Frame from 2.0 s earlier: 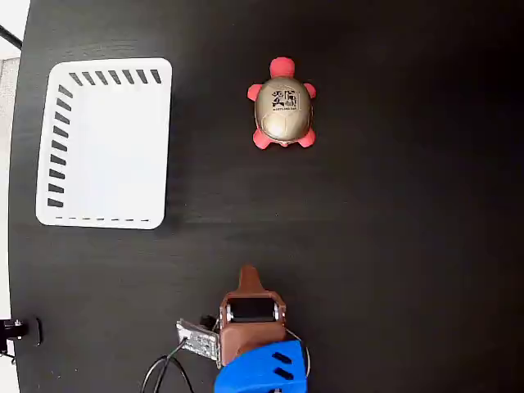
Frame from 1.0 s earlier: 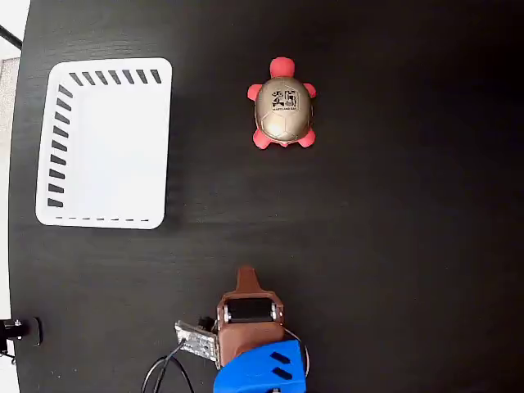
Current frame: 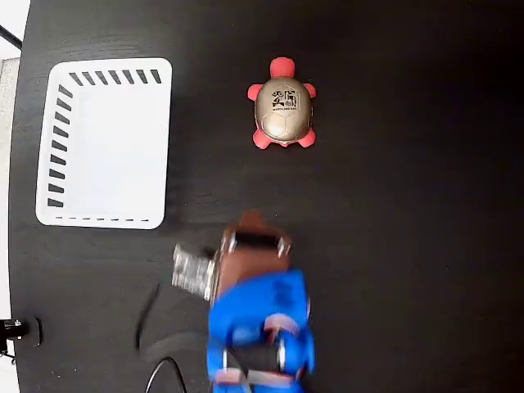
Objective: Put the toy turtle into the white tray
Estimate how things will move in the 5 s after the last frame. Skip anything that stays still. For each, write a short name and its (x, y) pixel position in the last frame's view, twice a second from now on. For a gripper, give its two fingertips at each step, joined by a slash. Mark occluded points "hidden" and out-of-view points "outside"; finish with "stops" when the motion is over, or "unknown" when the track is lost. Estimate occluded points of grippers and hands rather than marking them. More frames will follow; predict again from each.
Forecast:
brown gripper on blue arm: (252, 227)/(252, 212) (263, 162)/(271, 151) (262, 131)/(284, 119) (256, 116)/(294, 101) (248, 111)/(304, 94) (239, 110)/(312, 93) (243, 110)/(318, 96) (247, 110)/(325, 99) (251, 110)/(325, 102) (258, 109)/(315, 102) (263, 109)/(308, 102)

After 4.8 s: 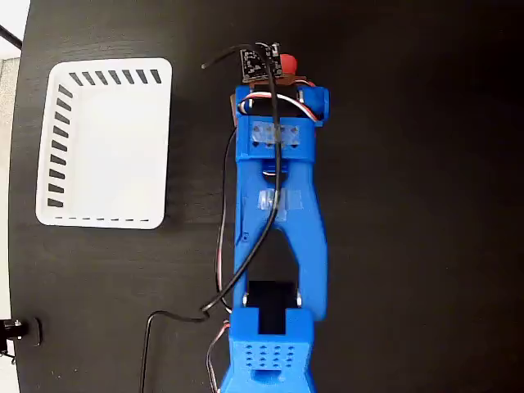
red toy turtle with gold shell: (285, 102) (286, 102) (292, 84) (250, 82) (135, 114) (107, 134) (106, 142) (103, 142) (113, 130) (123, 120) (123, 120)
brown gripper on blue arm: (262, 109)/(308, 102) (264, 109)/(309, 102) (267, 93)/(316, 84) (228, 99)/(274, 76) (119, 134)/(142, 94) (98, 154)/(115, 112) (99, 158)/(116, 117) (97, 159)/(114, 116) (96, 159)/(113, 108) (97, 158)/(113, 110) (135, 150)/(144, 112)

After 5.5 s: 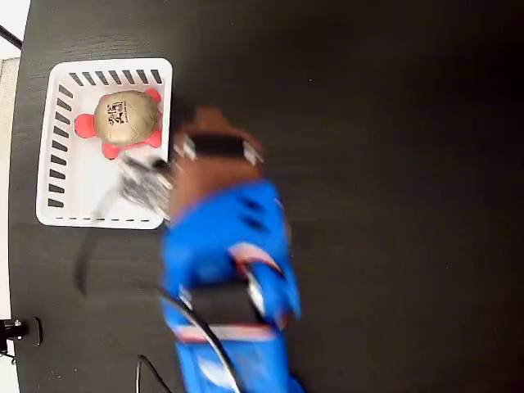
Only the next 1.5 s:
brown gripper on blue arm: (208, 135)/(206, 108) (243, 211)/(242, 199) (250, 258)/(249, 250) (249, 268)/(249, 262)

